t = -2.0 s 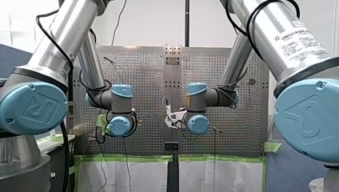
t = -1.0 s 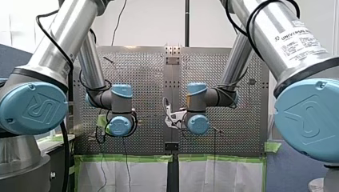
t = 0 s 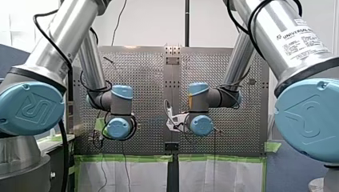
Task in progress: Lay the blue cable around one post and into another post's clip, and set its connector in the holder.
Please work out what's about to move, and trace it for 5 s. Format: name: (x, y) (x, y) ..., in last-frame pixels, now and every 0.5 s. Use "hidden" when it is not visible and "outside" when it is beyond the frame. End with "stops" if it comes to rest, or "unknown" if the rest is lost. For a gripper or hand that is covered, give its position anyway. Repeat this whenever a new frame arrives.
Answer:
thin blue cable: (130, 144) (129, 145) (128, 144) (126, 139) (125, 132) (125, 124) (124, 117) (122, 111) (120, 106) (116, 103) (113, 102)
robot's left gripper: (132, 122) (131, 123) (130, 120) (128, 111) (127, 101) (125, 91) (128, 79) (120, 69) (116, 57) (112, 51) (104, 40)
robot's right gripper: (183, 117) (183, 117) (176, 120) (170, 114) (172, 106) (170, 82) (167, 72) (165, 65) (160, 59) (155, 49) (150, 54)

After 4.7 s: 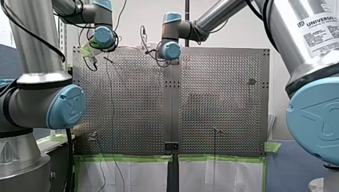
thin blue cable: (115, 102) (111, 101) (108, 100) (107, 99) (107, 99) (106, 101) (106, 103) (106, 105) (108, 107) (110, 108) (113, 107)
robot's left gripper: (110, 46) (101, 39) (100, 44) (98, 43) (97, 46) (95, 48) (93, 56) (94, 61) (95, 64) (97, 64) (99, 65)
robot's right gripper: (153, 51) (149, 51) (141, 47) (139, 44) (135, 45) (134, 43) (137, 49) (145, 55) (156, 63) (165, 68) (171, 77)

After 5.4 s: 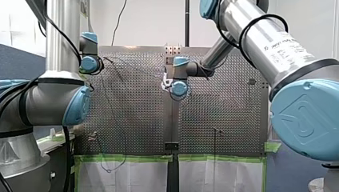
thin blue cable: (116, 107) (119, 107) (124, 108) (129, 109) (135, 109) (141, 110) (146, 109) (149, 107) (150, 109) (152, 109) (153, 109)
robot's right gripper: (179, 84) (189, 93) (199, 118) (211, 129) (226, 134) (239, 140) (247, 138) (246, 132) (242, 140) (240, 139) (236, 135)

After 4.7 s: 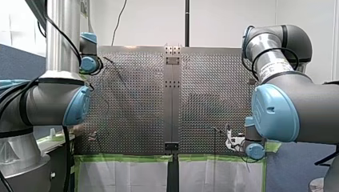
robot's left gripper: (99, 65) (99, 65) (99, 64) (98, 66) (98, 71) (88, 59) (88, 42) (93, 37) (93, 43) (99, 49) (99, 50)
robot's right gripper: (239, 137) (235, 136) (244, 137) stops

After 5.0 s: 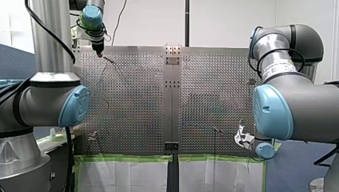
robot's left gripper: (99, 50) (102, 49) (102, 49) (102, 49) (101, 49) (116, 53) (124, 77) (132, 97) (146, 107) (159, 121) (182, 131)
robot's right gripper: (246, 137) (246, 137) (246, 137) (246, 137) (246, 137) (245, 137) (244, 139) (244, 140) (244, 140) (242, 140) (239, 141)

